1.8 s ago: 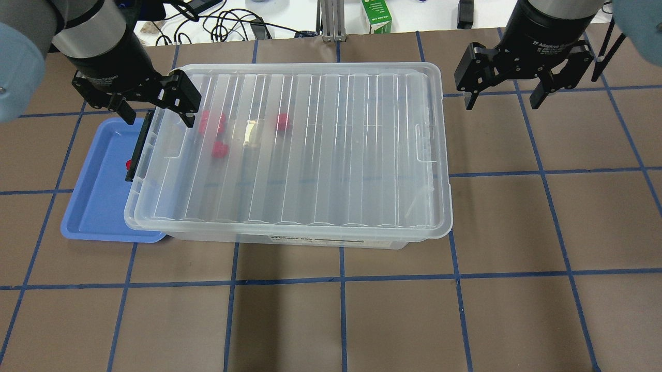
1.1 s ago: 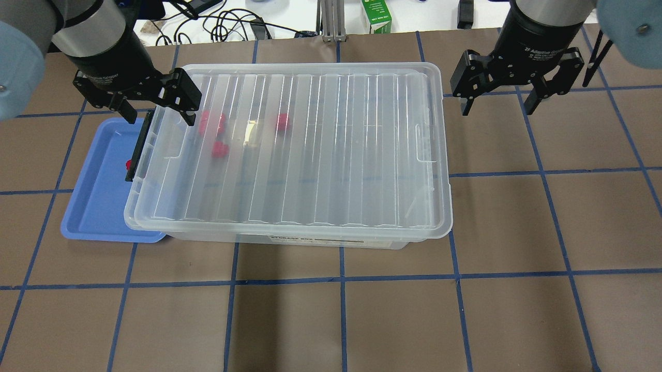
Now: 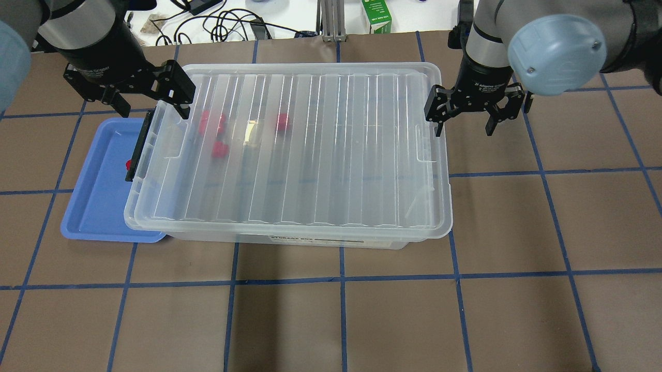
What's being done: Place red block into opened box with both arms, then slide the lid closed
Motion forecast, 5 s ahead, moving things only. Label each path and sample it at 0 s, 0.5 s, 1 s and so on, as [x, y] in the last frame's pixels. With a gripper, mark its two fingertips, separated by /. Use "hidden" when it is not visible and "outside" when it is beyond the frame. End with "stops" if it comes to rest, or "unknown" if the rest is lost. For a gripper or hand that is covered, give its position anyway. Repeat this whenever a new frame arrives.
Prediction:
clear plastic lid: [297, 148] [297, 148] [298, 148] [308, 147] [321, 146] [342, 145] [366, 145] [380, 145] [390, 145] [397, 146] [397, 146]
robot's right gripper: [440, 133]/[487, 132] [434, 138]/[479, 137] [436, 141]/[480, 140] [443, 142]/[486, 138] [460, 140]/[503, 132] [482, 138]/[524, 128] [503, 136]/[545, 125] [519, 134]/[560, 123] [534, 136]/[574, 123] [536, 134]/[577, 121] [539, 124]/[581, 111]

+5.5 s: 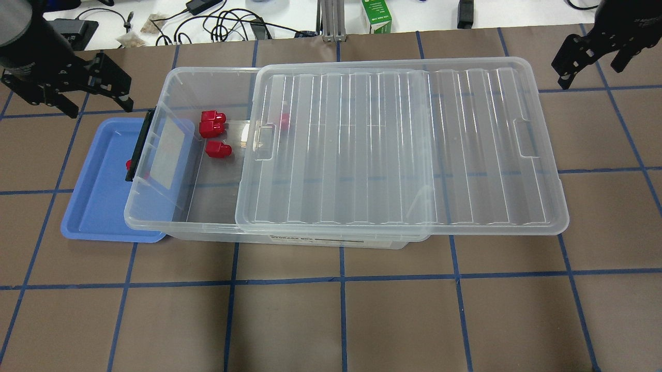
red block: [133, 166] [133, 166] [133, 166] [133, 166] [133, 166] [131, 165] [125, 161] [118, 158] [113, 131] [154, 129] [188, 147]
robot's left gripper: [78, 114]/[129, 109] [56, 132]/[99, 123] [59, 150]/[96, 140] [79, 162]/[112, 146] [100, 168]/[130, 150] [121, 173]/[147, 158] [134, 174]/[146, 167] [120, 163]/[132, 156] [102, 134]/[116, 127] [159, 122]/[175, 119] [187, 147]/[202, 146]
robot's right gripper: [563, 85]/[612, 69] [568, 79]/[619, 62] [567, 78]/[618, 62] [566, 84]/[616, 68] [565, 86]/[615, 70] [562, 95]/[611, 79] stops

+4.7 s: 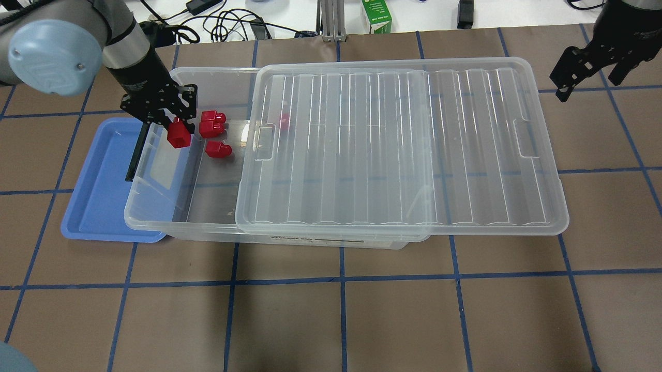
red block: [178, 133] [195, 157] [203, 171] [207, 182] [210, 187] [214, 189] stops
robot's left gripper: [175, 133]/[191, 130] [193, 155]/[207, 154] [202, 169]/[216, 168] [206, 181]/[220, 180] [205, 187]/[219, 186] [192, 175]/[225, 173] [176, 150]/[218, 148] [161, 118]/[211, 117] [151, 114]/[204, 113] stops
robot's right gripper: [562, 96]/[611, 81] [562, 97]/[611, 81] [563, 96]/[613, 80] [564, 96]/[613, 81] [564, 99]/[613, 83] [563, 102]/[611, 87] [561, 103]/[609, 88] [576, 107]/[625, 96] [587, 122]/[635, 118] [567, 134]/[611, 132] [545, 138]/[588, 136]

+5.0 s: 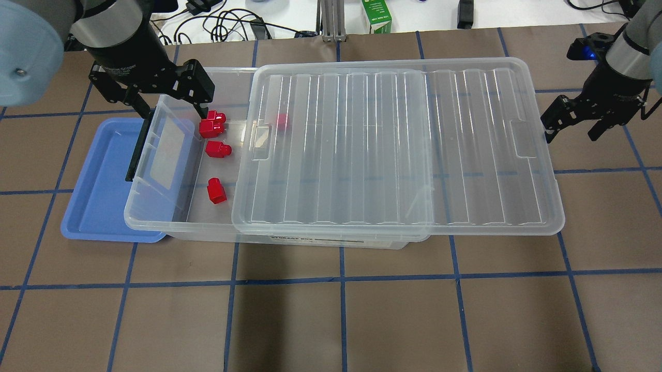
clear plastic lid: [394, 146] [371, 146] [344, 146] [321, 146] [306, 147] [296, 148] stops
robot's right gripper: [546, 138]/[588, 136] [528, 134]/[570, 130] [492, 132]/[534, 126] [466, 135]/[508, 130] [451, 138]/[494, 134] [450, 134]/[493, 129] [457, 115]/[504, 110] [472, 125]/[526, 121] [476, 129]/[531, 125] stops

